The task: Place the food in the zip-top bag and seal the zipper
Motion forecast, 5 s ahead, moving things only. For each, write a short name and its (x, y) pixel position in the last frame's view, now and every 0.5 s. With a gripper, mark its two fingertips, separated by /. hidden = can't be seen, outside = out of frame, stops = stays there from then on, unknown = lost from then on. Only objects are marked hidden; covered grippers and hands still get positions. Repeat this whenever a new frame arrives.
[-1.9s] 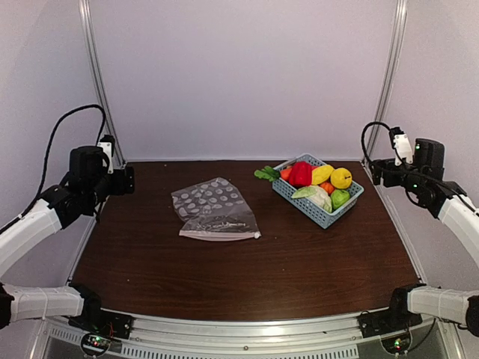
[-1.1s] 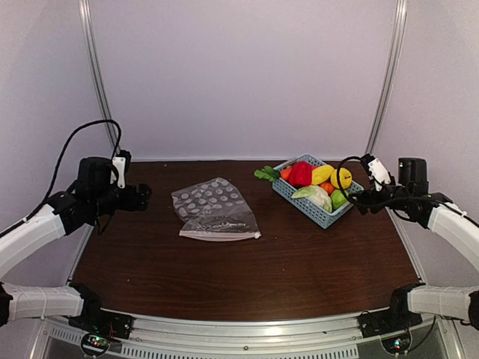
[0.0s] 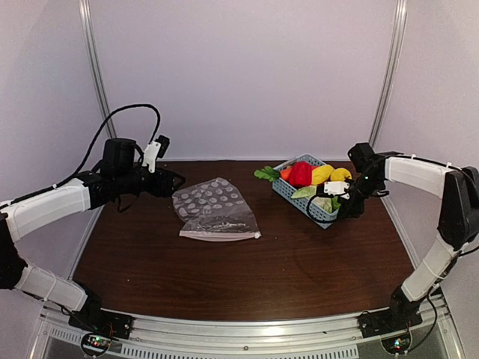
clear polka-dot zip-top bag: (216, 210) (216, 210) (216, 210) (216, 210) (216, 210) (213, 205) (210, 201) (210, 201) (209, 201) (207, 198) (232, 180)
light blue plastic basket: (318, 191) (322, 191) (332, 203) (337, 207) stops
red bell pepper: (301, 174) (306, 172) (316, 183) (319, 187) stops
round yellow fruit: (341, 178) (347, 181) (358, 195) (362, 201) stops
oblong yellow vegetable: (322, 174) (328, 176) (339, 188) (343, 192) stops
carrot with green leaves: (287, 174) (294, 171) (306, 180) (310, 184) stops
white cauliflower with leaves: (315, 198) (317, 198) (324, 211) (327, 216) stops
round green fruit: (340, 199) (342, 202) (352, 216) (356, 222) stops
small orange pumpkin: (326, 188) (330, 190) (341, 203) (345, 207) stops
robot's left gripper: (169, 174)/(185, 180) (171, 175)/(186, 181) (182, 183)/(196, 192) (215, 212)/(223, 227) (232, 232)/(233, 242) (220, 229)/(220, 235) (225, 211)/(225, 211) (222, 197)/(228, 214) (219, 214)/(221, 231) (215, 214)/(215, 214) (223, 170)/(223, 170)
robot's right gripper: (338, 218)/(339, 202) (334, 215)/(335, 206) (342, 233)/(344, 224) (343, 226)/(347, 212) (333, 207)/(339, 195) (333, 207)/(340, 196) (334, 208)/(340, 197) (323, 191)/(330, 183) (323, 198)/(329, 190) (324, 199)/(331, 190) (320, 170)/(328, 163)

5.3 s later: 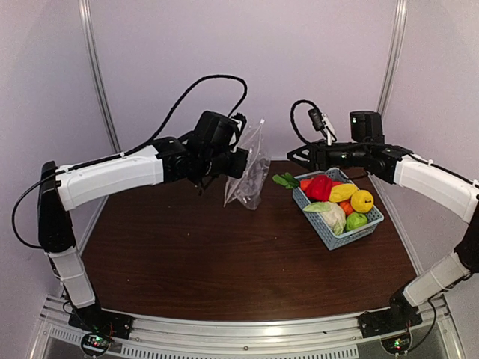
clear polka-dot zip-top bag: (249, 169) (261, 168) (255, 156) (244, 158) (235, 163) (232, 185) (225, 187) (222, 181) (223, 180) (227, 179) (243, 173)
red bell pepper: (319, 188) (319, 188) (319, 188) (319, 188) (319, 188) (319, 188) (319, 188) (319, 188) (319, 188) (320, 172) (284, 145)
robot's left gripper: (239, 157)/(239, 157) (254, 160)/(255, 160) (252, 151)/(252, 151) (221, 149)/(221, 149) (207, 149)/(207, 149) (216, 155)/(216, 155) (226, 186)/(226, 186) (218, 178)/(218, 178) (219, 178)/(219, 178) (222, 178)/(222, 178) (235, 156)/(236, 156)
robot's right gripper: (288, 156)/(297, 153) (260, 151)/(267, 152) (257, 151)/(263, 151) (268, 141)/(268, 141) (247, 148)/(264, 143) (319, 137)/(338, 130) (324, 174)/(342, 169) (316, 180)/(336, 179) (313, 183)/(328, 184) (318, 168)/(329, 169) (281, 140)/(288, 136)

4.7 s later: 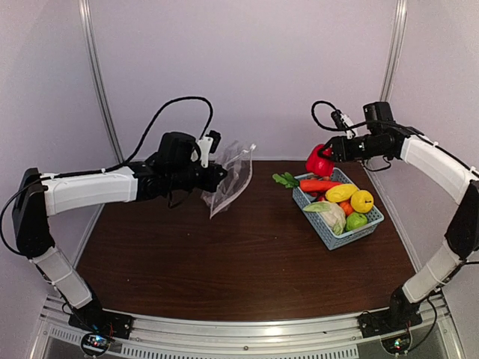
clear polka-dot zip-top bag: (229, 178) (251, 171) (244, 179) (227, 190) (232, 192) (237, 193) (239, 191) (222, 171) (218, 191) (220, 197) (223, 196)
red bell pepper: (320, 161) (264, 136) (243, 146) (250, 158) (246, 179) (242, 200) (234, 214) (209, 183) (200, 205) (202, 209) (206, 210)
robot's left gripper: (225, 174)/(226, 174) (238, 155)/(238, 155) (236, 160)/(236, 160) (232, 160)/(232, 160) (235, 156)/(235, 156) (233, 162)/(233, 162) (236, 162)/(236, 162) (213, 120)/(213, 120) (231, 181)/(231, 181) (234, 187)/(234, 187) (237, 183)/(237, 183)
robot's right gripper: (318, 154)/(328, 154) (266, 130)/(272, 126) (244, 140)/(250, 137) (248, 153)/(256, 148) (237, 165)/(250, 156) (255, 151)/(271, 142) (250, 155)/(266, 151) (262, 139)/(278, 140) (314, 161)/(330, 154) (352, 197)/(369, 184) (356, 205)/(374, 193)

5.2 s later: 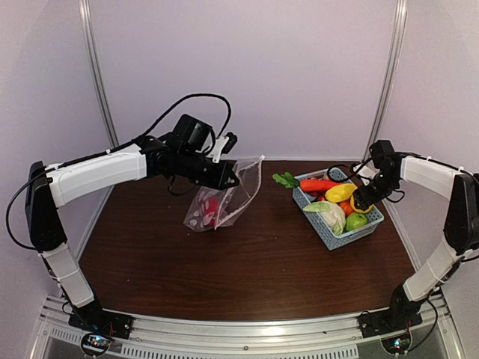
clear polka-dot zip-top bag: (225, 196) (225, 196) (225, 196) (231, 191) (231, 188) (228, 185) (220, 173) (214, 165) (220, 185) (209, 177) (200, 181)
red bell pepper: (208, 211) (208, 211) (208, 212) (221, 211) (220, 213) (214, 215) (204, 204) (198, 192) (211, 214) (202, 211) (183, 205)
round yellow fruit: (362, 201) (350, 190) (330, 171) (270, 166) (246, 175) (232, 189) (216, 184) (208, 168) (220, 192) (212, 191) (197, 187)
robot's left gripper: (238, 183)/(238, 183) (238, 183)/(238, 183) (241, 182)/(241, 182) (245, 172)/(245, 172) (241, 168)/(241, 168) (246, 171)/(247, 171) (198, 130)/(198, 130) (210, 141)/(210, 141) (222, 176)/(222, 176) (184, 139)/(185, 139) (213, 166)/(213, 166)
robot's right gripper: (356, 206)/(372, 197) (364, 196)/(378, 187) (330, 177)/(338, 167) (267, 171)/(270, 167) (257, 167)/(265, 167) (254, 171)/(268, 172) (302, 106)/(310, 111) (306, 150)/(320, 143) (332, 194)/(340, 177) (339, 188)/(347, 171) (345, 191)/(348, 174)

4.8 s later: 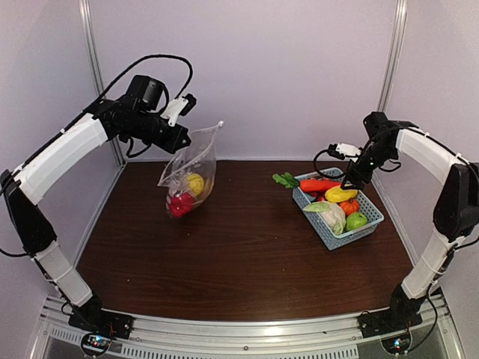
clear polka-dot zip-top bag: (191, 173) (216, 194) (218, 194) (218, 194) (218, 194) (220, 192) (223, 191) (236, 191) (244, 191) (227, 182) (212, 158)
red bell pepper: (180, 203) (188, 207) (189, 208) (189, 208) (190, 208) (193, 209) (198, 211) (222, 223) (231, 226) (206, 216) (207, 194)
round yellow fruit: (193, 184) (204, 192) (206, 194) (206, 194) (206, 194) (209, 193) (212, 193) (232, 202) (241, 206) (213, 191) (219, 179)
oblong yellow vegetable: (341, 193) (341, 193) (341, 193) (341, 193) (336, 191) (311, 173) (281, 150) (248, 134) (246, 141) (228, 192) (223, 176)
robot's left gripper: (190, 144)/(190, 144) (227, 180)/(227, 180) (232, 182)/(232, 182) (229, 180)/(229, 181) (229, 180)/(229, 180) (230, 180)/(230, 180) (234, 170)/(234, 170) (237, 157)/(237, 157) (236, 147)/(236, 147) (232, 140)/(232, 140) (194, 123)/(195, 123)
robot's right gripper: (343, 188)/(348, 171) (347, 199)/(348, 179) (342, 200)/(341, 180) (342, 202)/(340, 183) (343, 198)/(343, 186) (342, 187)/(342, 173) (282, 160)/(283, 147) (247, 137)/(247, 131) (244, 148)/(246, 139) (248, 161)/(254, 145) (312, 97)/(318, 88)

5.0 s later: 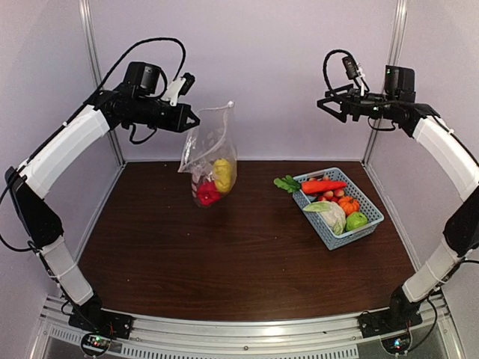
clear polka-dot zip-top bag: (211, 156) (215, 199) (215, 198) (215, 198) (215, 198) (217, 198) (222, 197) (241, 190) (247, 189) (234, 182) (221, 176)
red bell pepper: (207, 192) (183, 218) (183, 218) (183, 218) (183, 218) (185, 219) (191, 221) (222, 226) (236, 223) (223, 219) (200, 205)
round yellow fruit: (220, 178) (204, 202) (201, 200) (201, 200) (201, 200) (203, 201) (207, 201) (233, 203) (250, 200) (233, 194) (217, 181)
oblong yellow vegetable: (222, 174) (209, 219) (209, 218) (209, 218) (209, 218) (211, 217) (217, 217) (243, 214) (256, 211) (239, 204) (218, 194)
carrot with green leaves: (311, 185) (311, 185) (311, 185) (311, 185) (312, 183) (312, 164) (304, 123) (265, 99) (250, 120) (244, 158) (234, 181)
robot's left gripper: (199, 124)/(200, 124) (225, 175)/(225, 175) (226, 173)/(226, 173) (226, 173)/(226, 173) (226, 173)/(226, 173) (226, 172)/(226, 172) (231, 166)/(231, 166) (238, 152)/(238, 152) (240, 147)/(240, 147) (231, 141)/(231, 141) (215, 143)/(215, 143)
robot's right gripper: (316, 103)/(324, 95) (323, 155)/(331, 144) (313, 191)/(316, 177) (312, 193)/(315, 179) (311, 188)/(314, 179) (322, 170)/(325, 160) (303, 127)/(306, 120) (267, 99)/(265, 96) (251, 126)/(251, 121) (255, 139)/(258, 127) (322, 110)/(335, 103)

